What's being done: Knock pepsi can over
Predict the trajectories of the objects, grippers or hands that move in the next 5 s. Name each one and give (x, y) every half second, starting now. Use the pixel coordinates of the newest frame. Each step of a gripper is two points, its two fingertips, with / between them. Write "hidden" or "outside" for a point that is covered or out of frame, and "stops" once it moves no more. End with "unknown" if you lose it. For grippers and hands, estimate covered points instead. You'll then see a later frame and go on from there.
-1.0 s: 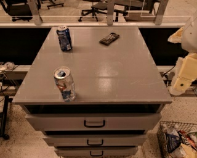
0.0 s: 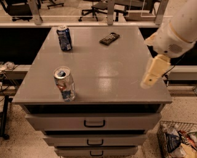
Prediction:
blue pepsi can: (64, 39) (64, 39) (64, 39) (64, 39) (64, 39) (64, 39) (64, 39) (64, 39) (64, 39) (66, 37) (71, 34)
robot gripper with cream fingers: (144, 86)/(145, 42) (119, 75)/(125, 38) (105, 69)/(114, 35) (100, 65)/(111, 33) (87, 57)/(102, 27) (76, 50)/(94, 24) (68, 46)/(87, 24) (63, 44)/(79, 26) (58, 42)/(69, 30) (61, 40)/(65, 33) (66, 38)/(70, 31)

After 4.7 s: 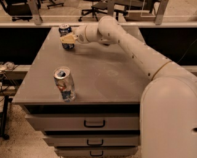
blue pepsi can: (67, 37) (74, 33) (82, 36) (91, 44) (101, 49) (103, 52) (102, 55) (100, 59) stops
robot gripper with cream fingers: (61, 40)/(65, 33) (68, 36)/(72, 29) (77, 41)/(81, 33) (87, 49)/(90, 40) (97, 55)/(99, 46) (99, 59)/(101, 49) (98, 62)/(101, 52) (97, 67)/(100, 55) (97, 70)/(100, 50) (98, 71)/(102, 42) (107, 66)/(113, 35)

